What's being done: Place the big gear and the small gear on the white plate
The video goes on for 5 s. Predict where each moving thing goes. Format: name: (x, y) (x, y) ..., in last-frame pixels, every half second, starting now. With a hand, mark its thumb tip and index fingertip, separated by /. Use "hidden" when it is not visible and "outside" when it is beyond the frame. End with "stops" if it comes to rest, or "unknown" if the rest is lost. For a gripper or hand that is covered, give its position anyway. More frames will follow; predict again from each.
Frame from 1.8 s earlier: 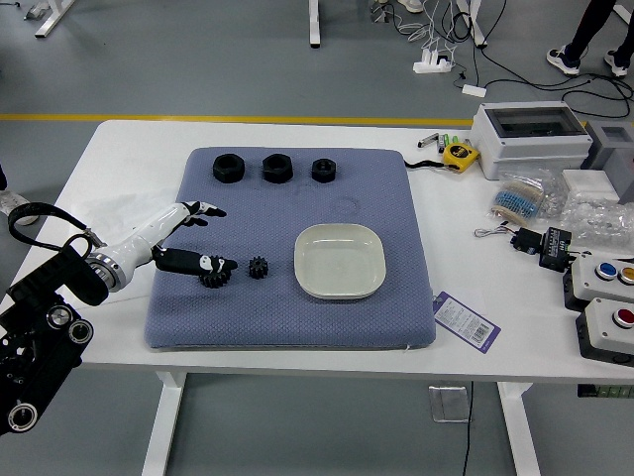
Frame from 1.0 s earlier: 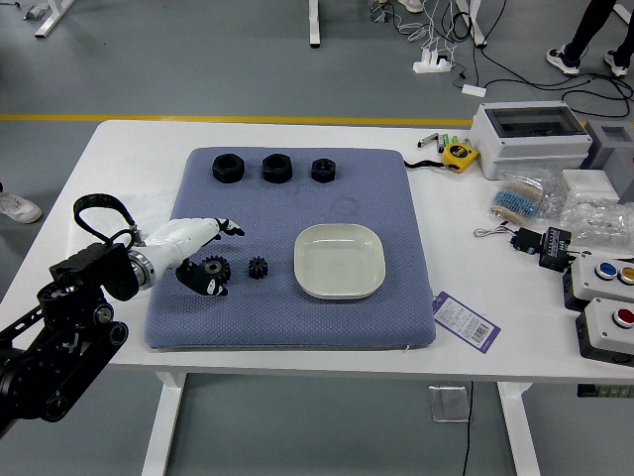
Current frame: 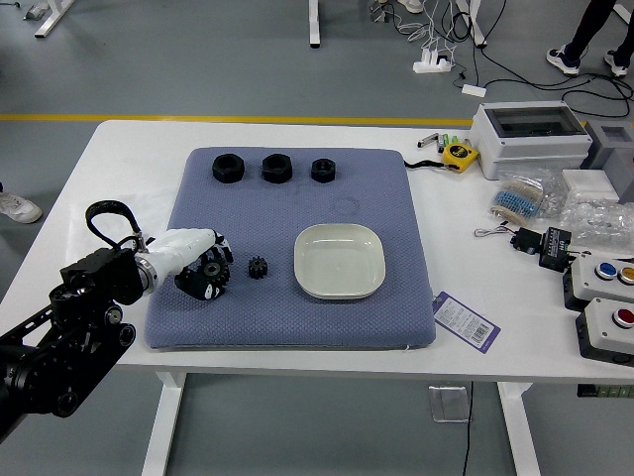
big dark metal gear: (213, 271) (205, 256) (197, 240) (253, 223) (324, 221) (360, 236) (375, 247) (383, 248) (386, 247) stops
white plate: (340, 261) (340, 261) (340, 261) (340, 261) (340, 261) (339, 262) (351, 253) (363, 244) (370, 239) (374, 237) (376, 237)
white and black robot hand: (221, 291)/(231, 261) (215, 277)/(223, 249) (209, 262)/(215, 236) (265, 245)/(271, 218) (335, 242)/(345, 212) (361, 251)/(366, 207) (358, 256)/(359, 203) (342, 238)/(343, 184) (308, 224)/(308, 167) (272, 246)/(276, 195) (259, 273)/(267, 232)
human hand with bead bracelet on the left: outside outside outside outside outside outside outside outside outside (182, 68)/(183, 82) (330, 132)/(316, 157)
human hand with watch on the right: outside outside outside outside outside outside outside outside outside (226, 56)/(230, 62) (360, 119)/(367, 137)

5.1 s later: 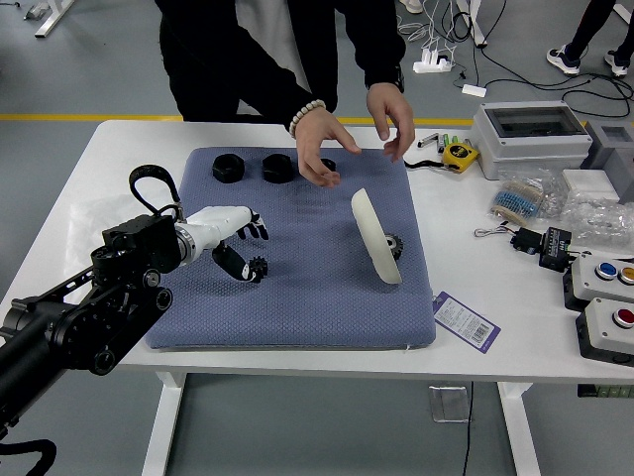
big dark metal gear: (388, 247) (377, 247) (365, 247) (353, 247) (342, 248) (330, 248) (321, 248) stops
small black gear: (259, 268) (263, 268) (268, 269) (272, 269) (277, 270) (282, 270) (286, 272) (286, 279) stops
white plate: (376, 237) (365, 241) (353, 245) (341, 248) (329, 252) (317, 256) (308, 259) stops
white and black robot hand: (259, 278)/(267, 238) (265, 276)/(274, 239) (272, 274)/(280, 240) (279, 271)/(286, 242) (286, 269)/(293, 243) (293, 267)/(299, 244) (302, 267)/(305, 242) (307, 263)/(298, 225) (265, 222)/(248, 193) (192, 188)/(175, 174) (141, 178)/(143, 178)
human hand with bead bracelet on the left: (359, 151)/(338, 178) (344, 162)/(325, 186) (330, 174)/(313, 194) (316, 185)/(300, 202) (302, 197)/(288, 210) (288, 208)/(275, 218) (253, 192)/(245, 200) (150, 86)/(153, 94) (105, 47)/(101, 50) outside outside
human hand with watch on the right: (384, 138)/(393, 159) (377, 154)/(386, 174) (370, 171)/(380, 190) (363, 187)/(373, 206) (356, 204)/(366, 222) (349, 220)/(359, 237) (344, 233)/(354, 250) (330, 211)/(339, 228) (259, 105)/(267, 112) outside outside

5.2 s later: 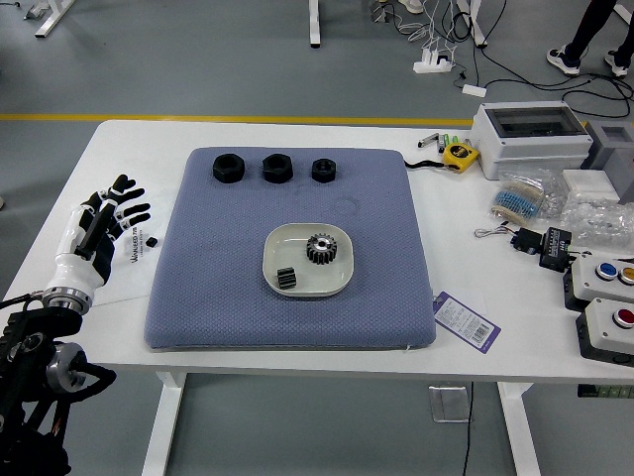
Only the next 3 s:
white and black robot hand: (124, 177)/(135, 182) (100, 173)/(133, 181) (92, 178)/(132, 185) (101, 183)/(140, 192) (106, 184)/(144, 194) (106, 178)/(143, 187) (112, 176)/(147, 183)

